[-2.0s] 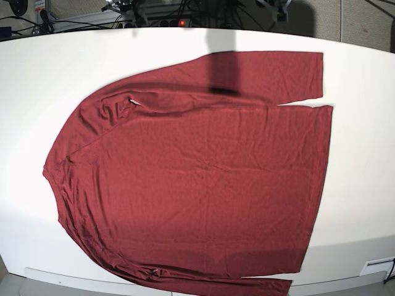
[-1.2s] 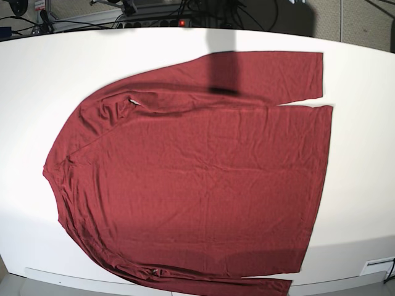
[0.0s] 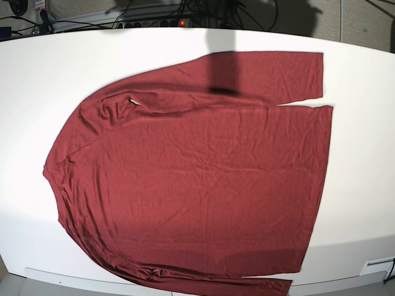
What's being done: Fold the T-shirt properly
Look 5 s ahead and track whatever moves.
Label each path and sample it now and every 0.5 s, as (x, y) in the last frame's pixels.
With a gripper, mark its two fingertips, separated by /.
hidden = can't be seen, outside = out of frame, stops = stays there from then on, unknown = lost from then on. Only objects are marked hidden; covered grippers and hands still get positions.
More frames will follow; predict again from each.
red long-sleeved T-shirt: (197, 175) (197, 175) (197, 175) (198, 175) (198, 176) (199, 176) (199, 176) (199, 176) (198, 177) (194, 186) (194, 188)
robot's left gripper: outside (328, 27)/(315, 15) (300, 58)/(290, 43) (307, 59)/(299, 44) (308, 53)/(308, 53) (302, 44)/(302, 43) (302, 43)/(302, 43) (302, 43)/(302, 43) (297, 38)/(297, 37) (314, 90)/(313, 90) (324, 120)/(323, 120)
robot's right gripper: outside outside (96, 27)/(91, 35) (93, 31)/(89, 39) (93, 31)/(89, 39) (105, 45)/(99, 61) (115, 63)/(111, 78) (130, 69)/(129, 78) (122, 87)/(122, 87) (104, 121)/(104, 122) (105, 132)/(105, 132)

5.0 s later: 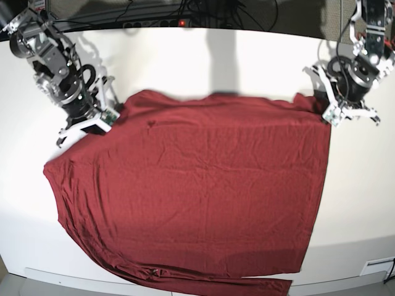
robot's left gripper: (324, 120)/(323, 120) (327, 145)/(327, 145) (334, 155)/(334, 154) (340, 158)/(328, 151) (348, 145)/(338, 134) (323, 112)/(316, 99) (327, 107)/(320, 95) (325, 109)/(319, 98) (318, 101)/(318, 100) stops
robot's right gripper: (105, 132)/(105, 132) (117, 164)/(117, 164) (122, 170)/(121, 170) (133, 166)/(124, 180) (140, 152)/(133, 167) (137, 150)/(130, 165) (134, 149)/(127, 164) (134, 149)/(127, 164) (130, 145)/(124, 160) (99, 122)/(93, 141) (118, 104)/(118, 124)

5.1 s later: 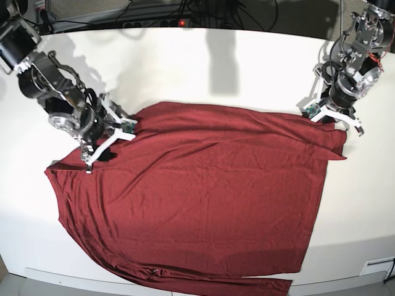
red long-sleeved T-shirt: (194, 192) (193, 191) (191, 194) (190, 212) (190, 215) (190, 217) (191, 218) (191, 218) (191, 218) (191, 214) (193, 200)
robot's left gripper: (318, 102)/(317, 102) (318, 100)/(318, 99) (327, 130)/(327, 129) (335, 157)/(334, 156) (337, 178)/(336, 178) (338, 174)/(338, 174) (345, 180)/(335, 174) (323, 182)/(323, 182) (320, 166)/(319, 166) (317, 150)/(316, 150) (322, 126)/(322, 126)
robot's right gripper: (119, 105)/(119, 124) (102, 109)/(102, 110) (102, 137)/(102, 138) (108, 167)/(108, 168) (109, 173)/(109, 174) (118, 178)/(117, 179) (109, 195)/(103, 204) (116, 191)/(116, 191) (107, 175)/(107, 176) (107, 154)/(106, 154) (105, 116)/(105, 116)

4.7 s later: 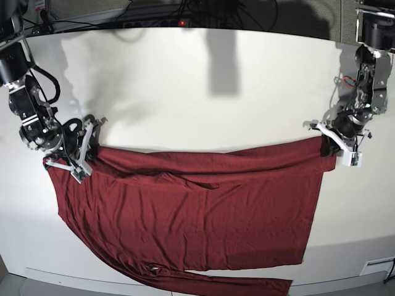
red long-sleeved T-shirt: (191, 212) (194, 192) (199, 166) (196, 149) (194, 134) (189, 128) (187, 125) stops
robot's left gripper: (316, 143)/(316, 143) (326, 113)/(326, 113) (341, 82)/(341, 82) (340, 65)/(340, 65) (336, 50)/(336, 50) (337, 55)/(337, 55) (352, 66)/(352, 66) (355, 98)/(342, 91) (368, 151)/(355, 149) (340, 179)/(329, 177) (316, 188)/(305, 185)
robot's right gripper: (103, 138)/(103, 138) (109, 104)/(109, 105) (110, 73)/(110, 73) (105, 43)/(105, 43) (103, 34)/(103, 34) (101, 24)/(101, 24) (88, 29)/(87, 29) (107, 41)/(95, 53) (100, 83)/(88, 95) (99, 95)/(86, 106) (99, 92)/(86, 102)

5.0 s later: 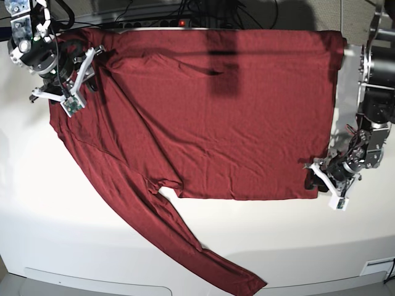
red long-sleeved T-shirt: (187, 123) (187, 123) (187, 123) (187, 123) (187, 123) (187, 123) (187, 124) (186, 124) (184, 125) (181, 127) (179, 124)
robot's left gripper: (316, 188)/(305, 185) (307, 186)/(306, 186) (306, 186)/(306, 186) (304, 187)/(303, 187) (303, 187)/(303, 187) (303, 184)/(303, 184) (303, 183)/(302, 182) (303, 182)/(302, 182) (306, 190)/(305, 190) (300, 211)/(299, 211) (325, 184)/(324, 184)
robot's right gripper: (99, 92)/(86, 102) (99, 92)/(87, 102) (97, 123)/(84, 132) (88, 172)/(75, 175) (105, 210)/(94, 212) (111, 199)/(99, 202) (110, 187)/(106, 188) (105, 193)/(104, 194) (86, 201)/(85, 201) (75, 218)/(75, 218) (71, 198)/(70, 198)

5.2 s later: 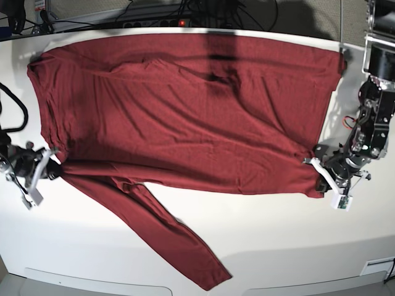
red long-sleeved T-shirt: (178, 122) (178, 112) (177, 105) stops
robot's left gripper: (317, 187)/(316, 187) (336, 172)/(335, 172) (344, 140)/(343, 140) (342, 124)/(342, 123) (349, 122)/(332, 117) (341, 120)/(323, 116) (339, 119)/(321, 114) stops
robot's right gripper: (65, 179)/(65, 179) (47, 157)/(47, 157) (38, 131)/(38, 131) (45, 126)/(45, 126) (46, 126)/(43, 128) (73, 177)/(61, 181) (87, 194)/(76, 194) (101, 186)/(90, 186) (107, 186)/(95, 187) (103, 185)/(91, 186) (110, 178)/(105, 179)

